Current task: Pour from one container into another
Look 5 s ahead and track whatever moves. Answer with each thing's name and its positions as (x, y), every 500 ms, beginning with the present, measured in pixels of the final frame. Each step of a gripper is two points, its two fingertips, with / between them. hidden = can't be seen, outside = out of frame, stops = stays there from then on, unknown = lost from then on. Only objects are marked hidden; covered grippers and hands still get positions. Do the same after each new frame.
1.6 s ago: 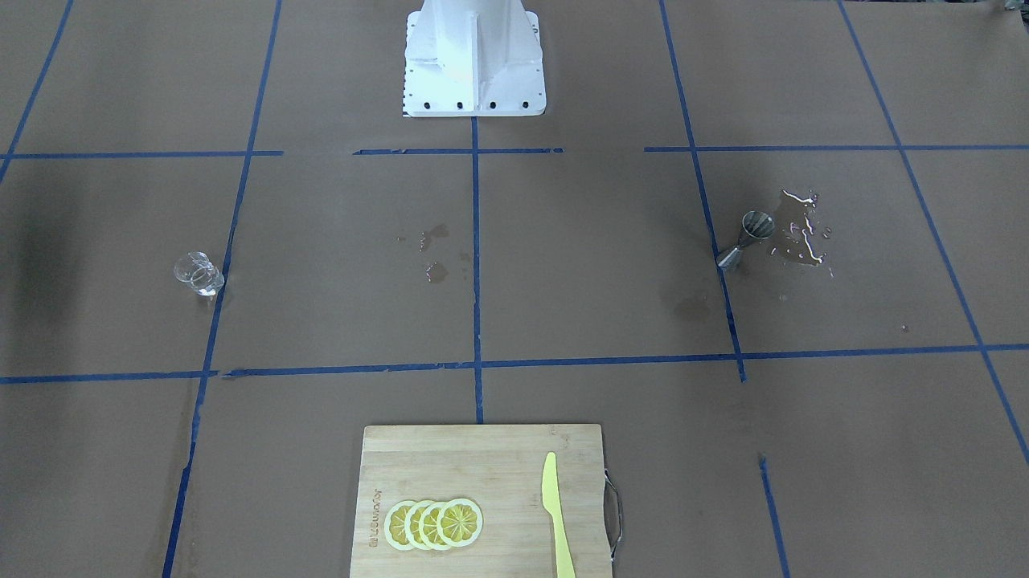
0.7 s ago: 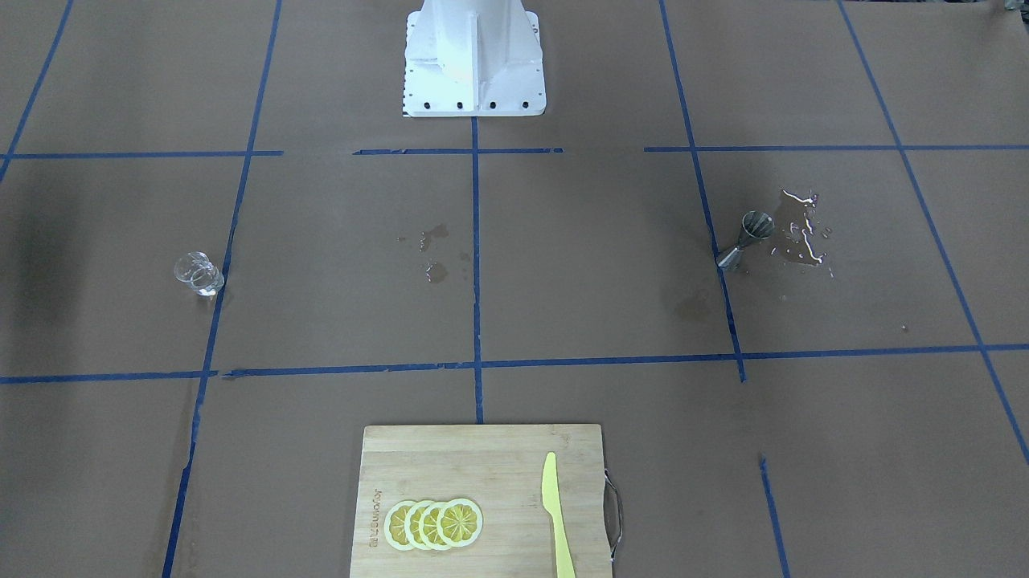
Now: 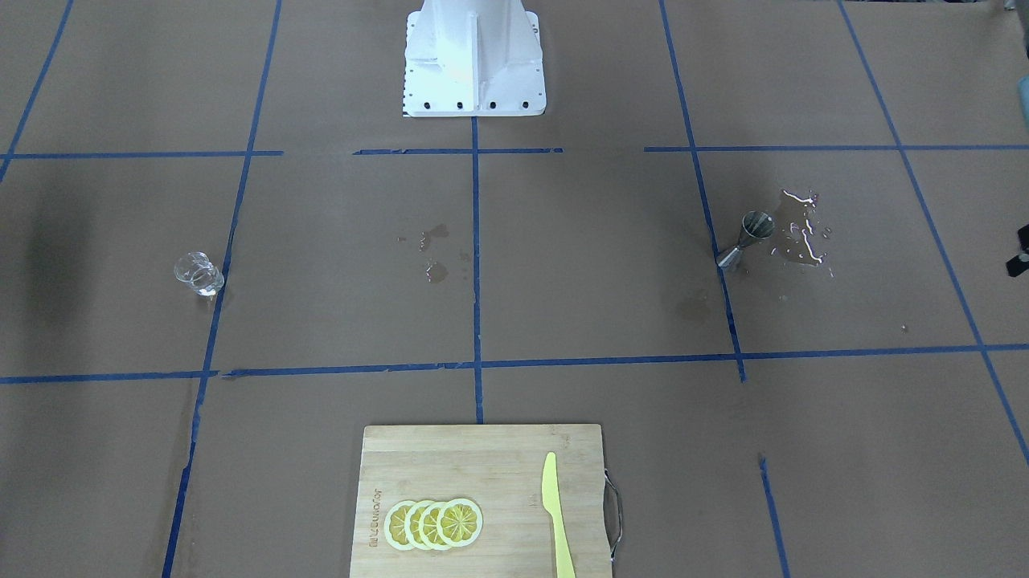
robot's left gripper: outside/(992, 273) (872, 301)/(808, 279) (858, 230)/(795, 209) (864, 202)/(803, 188) (833, 191)/(772, 186) (805, 197)/(747, 194) (782, 213)/(727, 211) (768, 229)/(715, 227) (771, 236)/(719, 236) (775, 241)/(723, 242) (771, 243)/(718, 245)

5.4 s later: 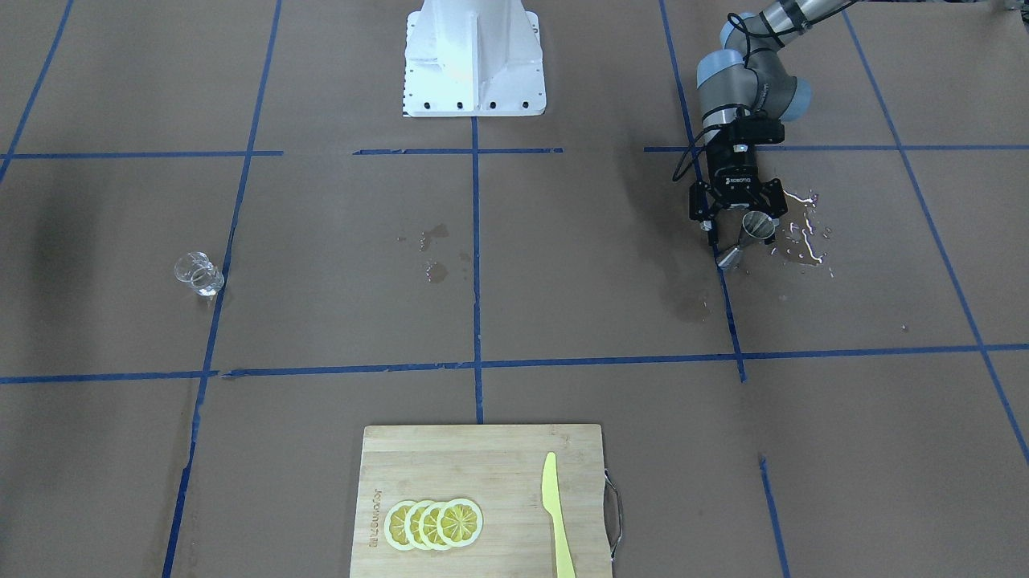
steel jigger: (746, 238) (746, 238) (747, 238) (747, 238) (744, 236) (733, 229) (722, 223) (713, 219) stops
robot's left gripper: (764, 247)/(713, 249) (768, 251)/(719, 253) (766, 256)/(727, 258) (757, 259)/(734, 260) (751, 259)/(739, 259) (749, 256)/(737, 256) (727, 245)/(714, 244) (716, 244)/(703, 244) (711, 244)/(698, 243) stops
robot's right gripper: outside outside outside outside outside outside outside (138, 270)/(80, 289) (215, 224)/(155, 240) (243, 205)/(182, 212) (254, 218)/(195, 222)

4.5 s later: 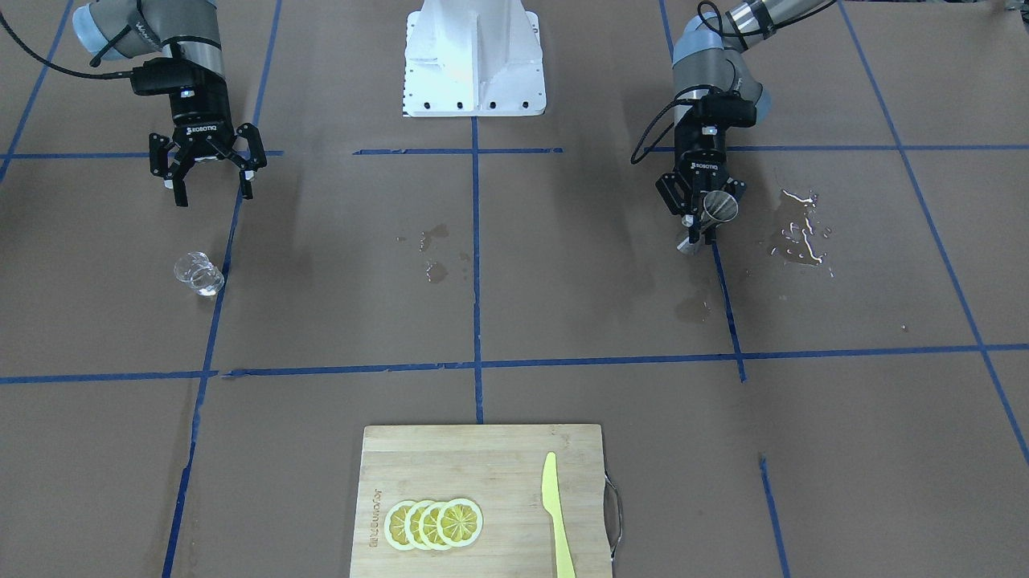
steel jigger: (709, 220) (707, 219) (706, 218) (704, 217) (704, 217) (702, 217) (699, 217) (692, 217) (667, 215) (631, 213) (601, 210)
small clear glass cup: (199, 275) (199, 275) (199, 275) (199, 275) (199, 275) (199, 275) (202, 272) (208, 266) (244, 255) (297, 241) (347, 218)
robot's left gripper: (709, 244)/(697, 243) (705, 244)/(693, 243) (703, 243)/(691, 241) (703, 242)/(690, 241) (703, 242)/(690, 240) (701, 242)/(689, 240) (699, 241)/(686, 240) (694, 241)/(681, 239) (665, 243)/(653, 241) (626, 240)/(613, 237) (607, 242)/(594, 239)
robot's right gripper: (243, 205)/(182, 212) (254, 219)/(196, 223) (256, 230)/(197, 233) (242, 251)/(184, 252) (238, 277)/(181, 275) (230, 297)/(175, 294) (216, 304)/(179, 302) (221, 299)/(188, 298) (240, 286)/(206, 289) (311, 270)/(276, 276) (374, 247)/(337, 255)

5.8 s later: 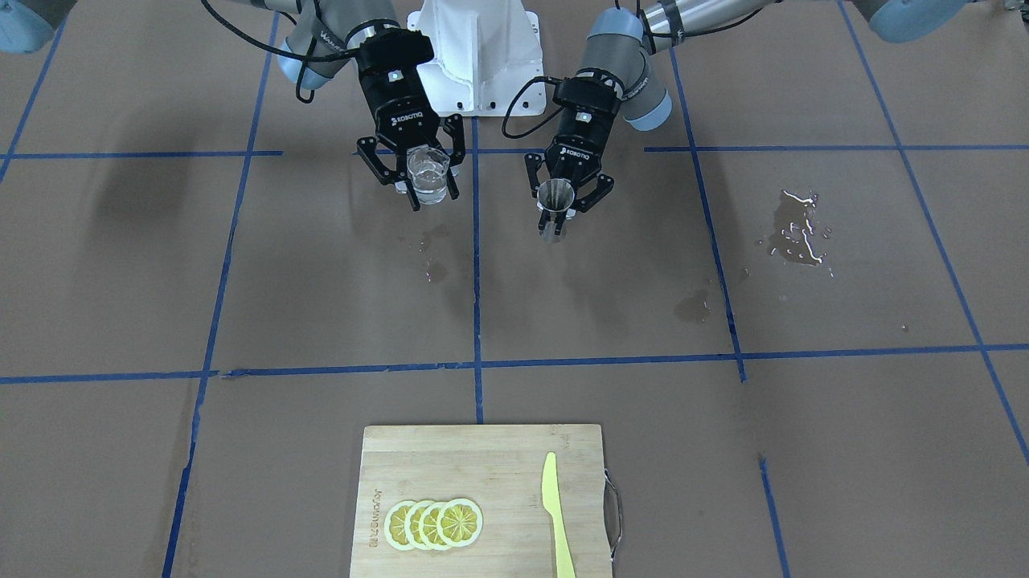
steel jigger: (555, 206) (547, 206) (536, 206) (517, 208) (499, 209) (486, 210) stops
small clear glass cup: (426, 175) (438, 173) (448, 171) (452, 170) (456, 168) (458, 167) (456, 171) (454, 176) stops
robot's left gripper: (556, 235)/(543, 231) (548, 235)/(535, 230) (534, 235)/(521, 231) (517, 240)/(504, 235) (498, 239)/(486, 235) (487, 241)/(475, 236) (483, 239)/(471, 235) stops
robot's right gripper: (453, 202)/(418, 213) (468, 197)/(432, 207) (469, 200)/(434, 209) (472, 196)/(437, 203) (476, 197)/(442, 203) (473, 200)/(441, 204) (466, 204)/(437, 208) (458, 210)/(431, 212) (452, 213)/(428, 214) stops

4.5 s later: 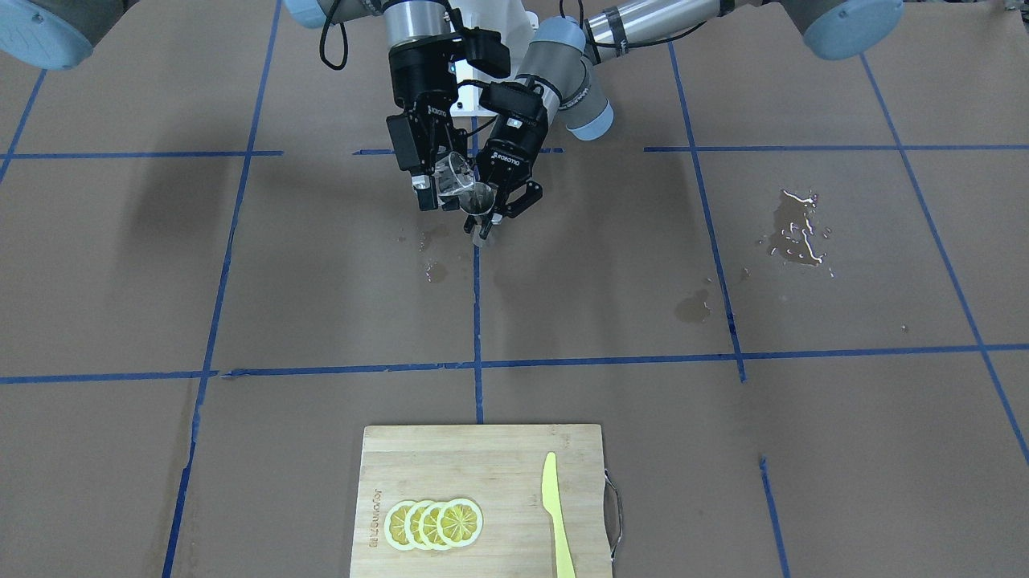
steel jigger: (479, 210) (479, 210) (479, 210) (479, 210) (479, 210) (479, 210) (480, 210) (482, 209) (551, 205) (658, 198) (763, 190)
small clear glass cup: (453, 180) (453, 180) (454, 181) (455, 183) (455, 183) (455, 183) (451, 183) (437, 182) (407, 191) (366, 207) (335, 219)
robot's left gripper: (479, 238)/(467, 234) (479, 238)/(467, 234) (479, 238)/(466, 234) (479, 238)/(466, 234) (479, 238)/(467, 233) (479, 238)/(467, 234) (479, 238)/(467, 233) (483, 238)/(471, 233) (544, 233)/(531, 229) (644, 232)/(631, 228) (763, 213)/(750, 210)
robot's right gripper: (450, 215)/(429, 214) (448, 216)/(429, 214) (447, 215)/(432, 212) (445, 215)/(433, 212) (444, 215)/(435, 211) (444, 214)/(435, 211) (445, 215)/(432, 211) (440, 219)/(410, 220) (403, 226)/(365, 231) (371, 247)/(331, 253) (355, 253)/(315, 260)

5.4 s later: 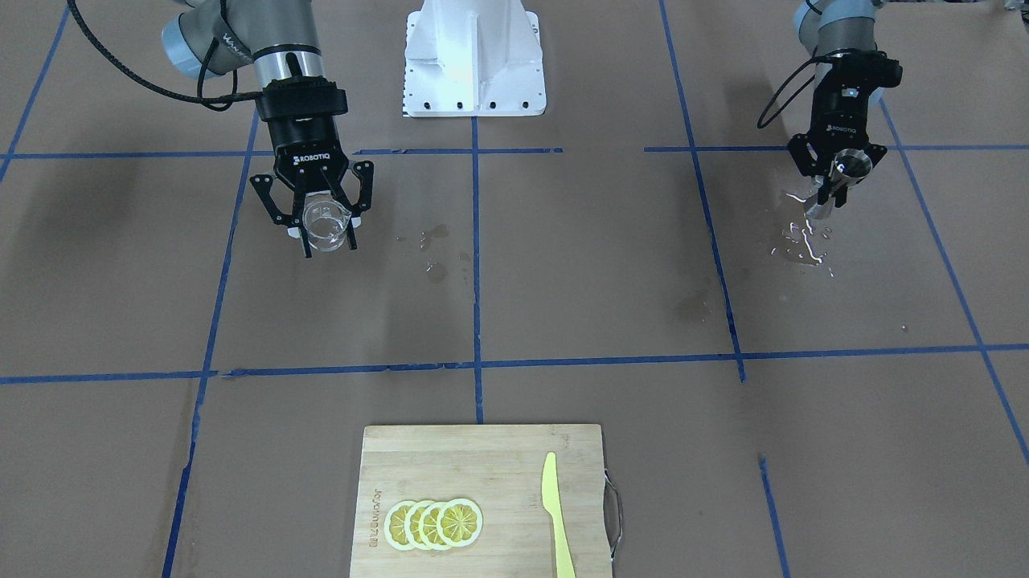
steel jigger: (841, 180) (844, 180) (836, 175) (827, 174) (822, 177) (820, 181) (813, 187) (805, 192) (800, 195) stops
robot's left gripper: (837, 206)/(823, 203) (842, 207)/(829, 205) (830, 198)/(818, 196) (822, 200)/(811, 198) (814, 203)/(802, 200) (815, 206)/(804, 204) (813, 212)/(801, 210) (804, 216)/(792, 214) (797, 217)/(786, 215) stops

